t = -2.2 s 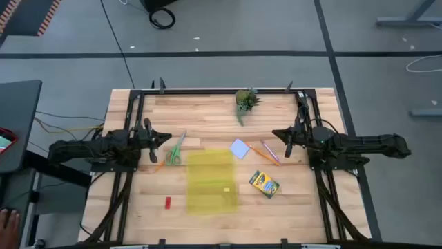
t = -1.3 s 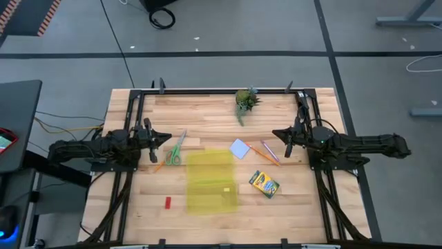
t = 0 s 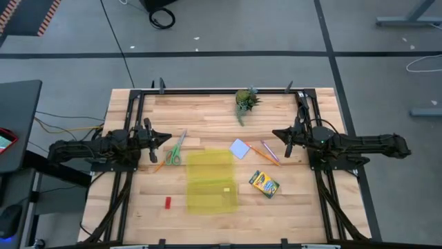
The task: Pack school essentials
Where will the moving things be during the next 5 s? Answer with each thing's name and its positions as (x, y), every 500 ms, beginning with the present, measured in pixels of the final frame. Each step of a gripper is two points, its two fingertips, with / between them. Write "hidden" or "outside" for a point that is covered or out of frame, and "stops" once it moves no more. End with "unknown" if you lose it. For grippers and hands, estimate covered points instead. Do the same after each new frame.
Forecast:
orange pencil: (263, 154) (263, 154) (263, 154) (263, 154) (263, 154) (263, 154) (263, 154) (264, 155) (265, 151) (261, 147) (244, 153)
robot's right gripper: (272, 131)/(272, 131) (274, 124)/(274, 124) (267, 135)/(267, 135) (265, 144)/(265, 144) (261, 148)/(263, 143) (252, 147)/(254, 142) (251, 149)/(253, 143) (253, 150)/(253, 148) (253, 149)/(253, 148) (248, 142)/(248, 141) (238, 142)/(239, 141)

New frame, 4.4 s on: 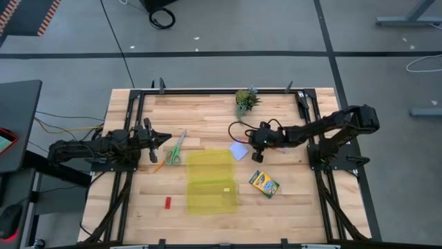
orange pencil: (263, 146) (246, 152) (229, 159) (209, 173) (209, 187) (210, 190) (211, 189) (212, 189) stops
robot's right gripper: (248, 143)/(249, 141) (240, 141)/(241, 140) (218, 157)/(219, 155) (193, 173)/(194, 171) (195, 192)/(194, 191) (196, 196)/(196, 195) (196, 191)/(196, 189) (201, 190)/(201, 189) (201, 193)/(201, 189) (199, 189)/(199, 183) (202, 174)/(202, 168)

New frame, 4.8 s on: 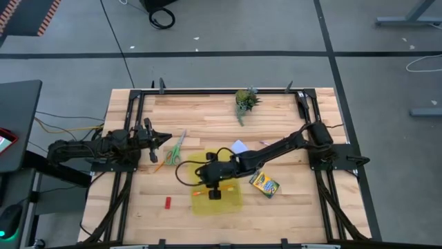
purple pen: (274, 147) hidden hidden hidden hidden (274, 147) (274, 146) (273, 145) (271, 144) (260, 146) (241, 156)
robot's right gripper: (199, 182)/(199, 176) (216, 167)/(216, 163) (245, 161)/(245, 157) (254, 152)/(255, 148) (261, 146)/(262, 140) (266, 146)/(267, 140) (267, 146)/(268, 142) (267, 145)/(268, 144) (261, 141)/(262, 139) (253, 145)/(253, 143) (236, 156)/(236, 155)

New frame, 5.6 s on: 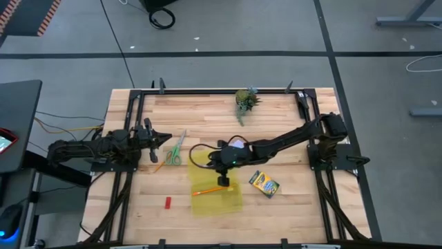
purple pen: (216, 167) (211, 183) (220, 190) (222, 190) (221, 192) (221, 196) stops
robot's right gripper: (207, 168)/(207, 166) (203, 185)/(203, 183) (211, 192)/(211, 190) (212, 190)/(212, 188) (211, 191)/(211, 187) (210, 193)/(210, 189) (207, 189)/(207, 185) (203, 184)/(203, 180) (212, 176)/(211, 172) (229, 165)/(229, 161) (242, 167)/(243, 161)

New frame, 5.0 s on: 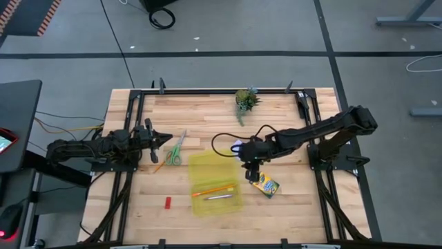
robot's right gripper: (242, 167)/(243, 161) (249, 172)/(252, 161) (256, 177)/(260, 164) (265, 184)/(270, 167) (261, 186)/(269, 171) (255, 188)/(264, 173) (253, 188)/(263, 174) stops

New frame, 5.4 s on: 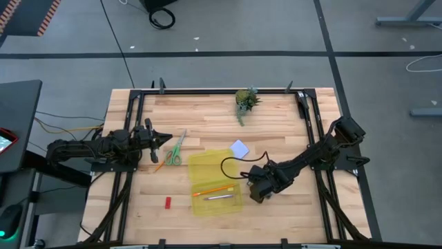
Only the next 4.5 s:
purple pen: (218, 197) (218, 197) (212, 196) (211, 194) (211, 192) (211, 192) (211, 192) (211, 192) (211, 192) hidden
crayon box: (262, 185) (256, 184) (246, 176) (240, 175) (235, 175) (228, 173) (219, 171) (211, 176) (208, 183) (201, 190)
robot's right gripper: (253, 189)/(261, 176) (248, 187)/(254, 174) (238, 180)/(245, 166) (233, 181)/(239, 167) (226, 182)/(232, 168) (220, 178)/(226, 164) (214, 177)/(218, 162) (205, 185)/(207, 169) (202, 194)/(202, 177) (196, 199)/(195, 182)

